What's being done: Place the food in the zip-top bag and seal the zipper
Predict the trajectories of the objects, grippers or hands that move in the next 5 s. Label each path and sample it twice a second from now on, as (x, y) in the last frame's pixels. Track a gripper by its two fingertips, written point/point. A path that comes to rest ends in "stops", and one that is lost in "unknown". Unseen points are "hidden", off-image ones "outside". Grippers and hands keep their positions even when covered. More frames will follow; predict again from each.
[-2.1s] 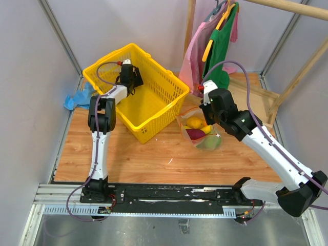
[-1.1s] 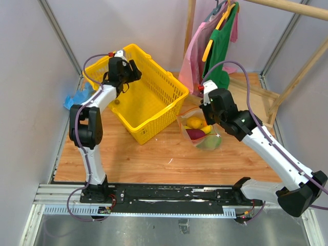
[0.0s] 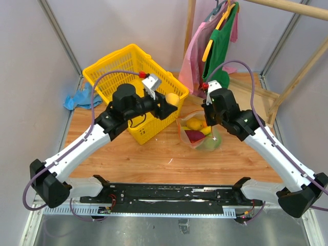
round yellow-orange fruit: (172, 100) (193, 123) (198, 133) (202, 142) (202, 144) (204, 146) (203, 144) (194, 146) (192, 146) (191, 146) (194, 146)
clear zip-top bag with toy food: (199, 131) (199, 133) (199, 133) (198, 134) (197, 135) (197, 137) (194, 139) (184, 140) (182, 140) (181, 140) (180, 144)
robot's left gripper: (169, 100)/(177, 107) (189, 121)/(195, 131) (196, 124)/(204, 136) (188, 120)/(199, 132) (171, 114)/(185, 122) (180, 125)/(183, 127) (174, 129)/(174, 129) (168, 129)/(168, 129) (166, 129)/(166, 129) (165, 130)/(165, 130) (155, 132)/(155, 132)
robot's right gripper: (206, 115)/(206, 115) (206, 117)/(207, 117) (207, 117)/(207, 117) (207, 117)/(208, 117) (208, 119)/(209, 119) (206, 121)/(207, 121) (198, 125)/(205, 121) (202, 140)/(214, 127) (202, 154)/(211, 141) (201, 143)/(202, 141) (204, 140)/(204, 139)

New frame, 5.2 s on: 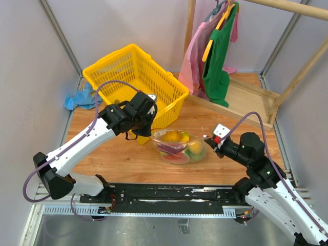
clear zip-top bag with toy food: (179, 146) (179, 145) (179, 145) (180, 145) (180, 146) (180, 146) (178, 148) (176, 150) stops
robot's left gripper: (150, 133)/(150, 133) (148, 121)/(160, 126) (171, 116)/(179, 132) (190, 123)/(192, 143) (193, 124)/(195, 139) (191, 130)/(192, 134) (191, 135)/(191, 135) (187, 136)/(187, 136) (186, 138)/(186, 138) (191, 130)/(191, 138) (196, 133)/(196, 139)
robot's right gripper: (205, 139)/(205, 139) (203, 139)/(203, 139) (202, 139)/(202, 139) (201, 139)/(201, 139) (200, 139)/(201, 138) (201, 139)/(201, 138) (198, 138)/(200, 133) (194, 138)/(196, 131) (192, 138)/(192, 138) stops

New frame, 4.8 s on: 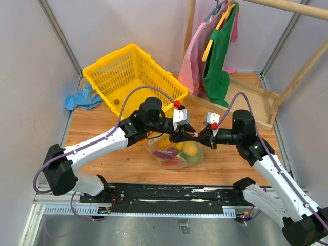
robot's left gripper: (195, 132)/(195, 139) (198, 135)/(198, 136) (195, 135)/(195, 136) (192, 135)/(192, 136) (194, 136)/(194, 136) (194, 131)/(194, 134) (193, 132)/(193, 132) (190, 133)/(190, 133) stops
robot's right gripper: (192, 139)/(192, 138) (192, 139)/(192, 138) (192, 138)/(192, 138) (193, 138)/(193, 137) (190, 138)/(191, 133) (188, 136)/(188, 136) (189, 135)/(189, 135) (190, 134)/(190, 133) (191, 134)/(191, 134) (191, 134)/(191, 129) (193, 128)/(193, 128)

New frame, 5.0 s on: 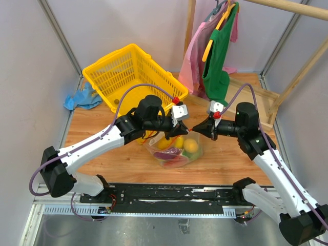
round yellow-orange fruit: (191, 146) (195, 143) (193, 145) (192, 146) (192, 146) (193, 145) (195, 143) (201, 139) (211, 135) (211, 133) (206, 128)
clear zip-top bag with toy food: (174, 148) (178, 146) (176, 147) (176, 148) (176, 148) (176, 148) (179, 146) (186, 143) (196, 140) (195, 138) (192, 131)
robot's left gripper: (188, 132)/(188, 133) (186, 133)/(186, 133) (182, 137)/(182, 138) (182, 137)/(182, 137) (183, 137)/(183, 137) (183, 137)/(183, 137) (183, 135)/(183, 135) (178, 135)/(178, 136) (172, 138)/(172, 138) (171, 133)/(171, 134) (167, 115)/(172, 119)
robot's right gripper: (193, 128)/(193, 127) (204, 120)/(204, 120) (214, 115)/(215, 115) (200, 131)/(205, 119) (191, 135)/(192, 126) (191, 134)/(191, 132) (196, 129)/(196, 128) (205, 124)/(206, 123) (218, 119)/(218, 119) (217, 117)/(217, 116) (211, 109)/(219, 103)

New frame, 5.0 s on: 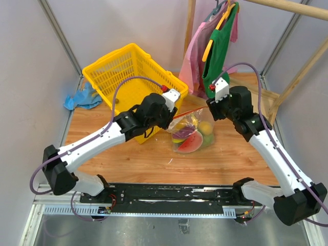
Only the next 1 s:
round yellow-orange fruit: (206, 128) (204, 121) (204, 121)
robot's left gripper: (166, 114)/(172, 118) (142, 96)/(160, 104) (110, 100)/(129, 102)
robot's right gripper: (211, 109)/(220, 103) (226, 106)/(249, 101) (247, 109)/(273, 110)

